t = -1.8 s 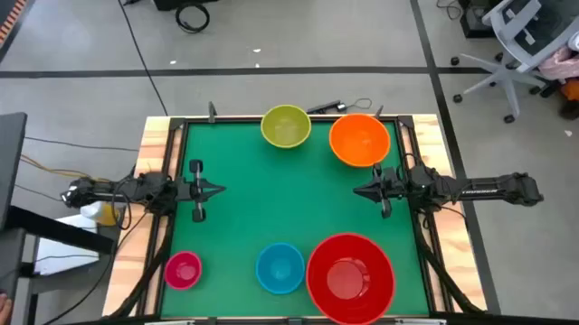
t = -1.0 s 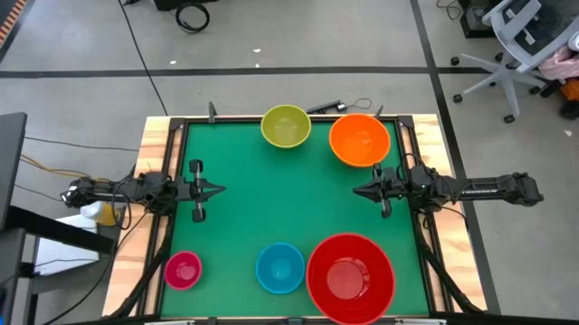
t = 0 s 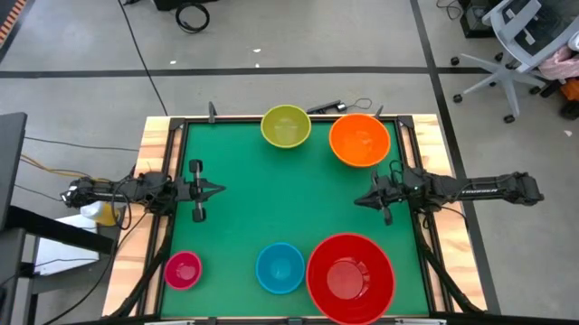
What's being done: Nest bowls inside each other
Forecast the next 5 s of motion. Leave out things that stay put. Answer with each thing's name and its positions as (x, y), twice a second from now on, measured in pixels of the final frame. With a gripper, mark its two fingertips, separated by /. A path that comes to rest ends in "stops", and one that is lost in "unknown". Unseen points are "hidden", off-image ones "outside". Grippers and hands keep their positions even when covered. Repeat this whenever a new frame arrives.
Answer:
robot's left gripper: (225, 189)/(225, 190) (221, 185)/(222, 186) (209, 176)/(209, 177) (223, 170)/(223, 171) (230, 165)/(230, 165) (241, 166)/(244, 170) (244, 172)/(249, 180) stops
robot's right gripper: (354, 203)/(354, 203) (354, 204)/(354, 204) (353, 180)/(353, 180) (363, 165)/(363, 165) (358, 140)/(358, 140) (356, 111)/(361, 108) (368, 116)/(379, 109) (373, 110)/(384, 104) (377, 112)/(389, 106) (369, 119)/(380, 113) (370, 119)/(374, 117)

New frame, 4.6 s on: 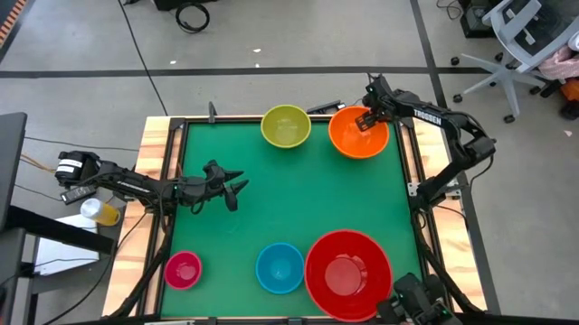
orange bowl: (358, 132) (353, 131) (349, 130) (345, 127) (353, 127) (355, 148) (344, 180) (333, 210) (341, 249) (352, 296) (355, 283)
robot's left gripper: (244, 173)/(249, 181) (244, 172)/(249, 181) (244, 172)/(249, 180) (251, 164)/(255, 174) (257, 149)/(261, 160) (263, 163)/(264, 175) (265, 180)/(264, 193) (269, 194)/(268, 207) (272, 195)/(271, 208) (272, 201)/(270, 214) (272, 200)/(270, 213)
robot's right gripper: (367, 120)/(377, 115) (369, 118)/(370, 117) (365, 119)/(367, 118) (364, 115)/(365, 114) (379, 108)/(380, 108) (380, 134)/(381, 133) (366, 165)/(367, 165) (356, 193)/(357, 193) (358, 223)/(359, 222) (362, 265)/(362, 264) (363, 261)/(363, 260)

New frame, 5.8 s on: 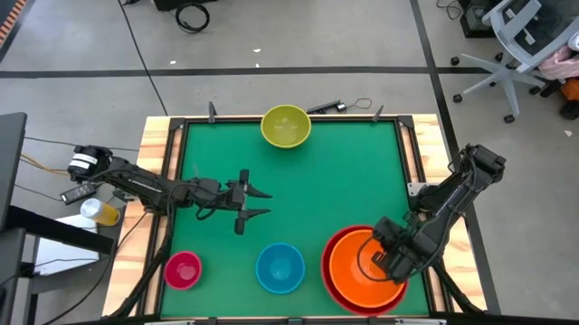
lime green bowl: (286, 126) (286, 126) (286, 126) (286, 126) (286, 126) (286, 126) (286, 126) (286, 126) (286, 126) (289, 130) (293, 137)
robot's left gripper: (271, 198)/(271, 210) (271, 194)/(271, 206) (270, 188)/(271, 200) (269, 189)/(270, 201) (268, 175)/(270, 186) (268, 170)/(270, 180) (266, 166)/(269, 176) (264, 158)/(268, 168) stops
robot's right gripper: (386, 243)/(389, 239) (381, 244)/(389, 235) (344, 211)/(353, 201) (318, 161)/(327, 156) (323, 144)/(332, 139) (322, 140)/(332, 135) (323, 134)/(333, 131) (307, 130)/(316, 127) (306, 128)/(315, 127) (305, 134)/(312, 133) (311, 149)/(318, 146)

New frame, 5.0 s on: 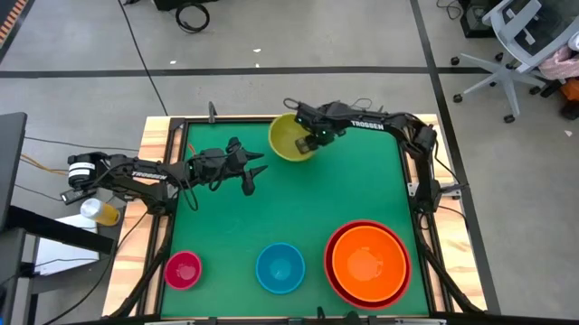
lime green bowl: (293, 137) (292, 150) (292, 149) (292, 148) (298, 149) (308, 150) (329, 168) (358, 219) (372, 244) (377, 252) (377, 252)
robot's right gripper: (311, 149)/(318, 146) (313, 147)/(318, 141) (297, 178)/(296, 168) (295, 173)/(296, 161) (299, 171)/(300, 165) (306, 171)/(306, 170) (336, 194)/(336, 192) (370, 251)/(369, 249) (389, 279)/(388, 277) (384, 284)/(384, 282) (381, 285)/(381, 283)

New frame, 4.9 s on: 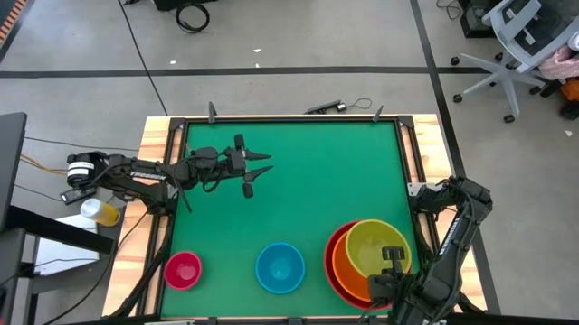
lime green bowl: (378, 252) (372, 255) (371, 267) stops
robot's left gripper: (271, 157)/(273, 166) (274, 179)/(274, 188) (273, 187)/(274, 196) (273, 184)/(274, 193) (270, 198)/(270, 206) (263, 214)/(264, 222) (256, 237)/(255, 246) (255, 229)/(256, 239) (252, 226)/(254, 236) (262, 238)/(263, 248) (265, 243)/(267, 253)
robot's right gripper: (382, 284)/(382, 282) (373, 284)/(373, 282) (374, 299)/(374, 292) (372, 299)/(374, 282) (346, 239)/(354, 225) (313, 226)/(318, 212) (284, 203)/(288, 189) (281, 191)/(284, 177) (290, 185)/(293, 172) (298, 191)/(302, 178) (299, 191)/(302, 178)

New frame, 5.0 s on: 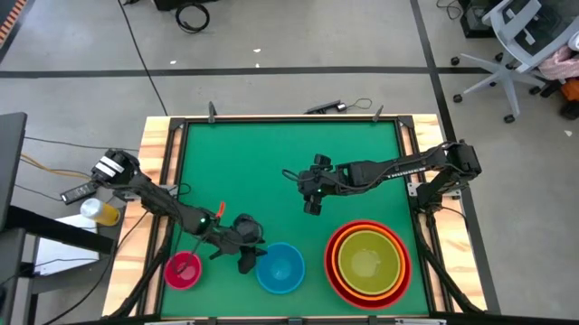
blue bowl: (280, 268) (278, 268) (272, 269) (274, 257) (291, 228) (303, 213) (309, 209) (319, 211) (348, 230) (377, 249) (369, 263)
robot's left gripper: (265, 243)/(267, 253) (265, 243)/(267, 248) (266, 248)/(266, 249) (270, 236)/(270, 237) (288, 205)/(288, 206) (296, 193)/(296, 194) (301, 188)/(301, 188) (300, 185)/(301, 189) (290, 192)/(292, 202) (288, 204)/(289, 214) (289, 200)/(290, 210)
robot's right gripper: (299, 191)/(302, 178) (300, 191)/(303, 179) (302, 191)/(305, 179) (309, 187)/(313, 175) (331, 195)/(335, 184) (318, 199)/(321, 185) (316, 193)/(319, 180) (324, 186)/(324, 184) (350, 192)/(350, 191) (378, 229)/(378, 227) (371, 244)/(371, 243)

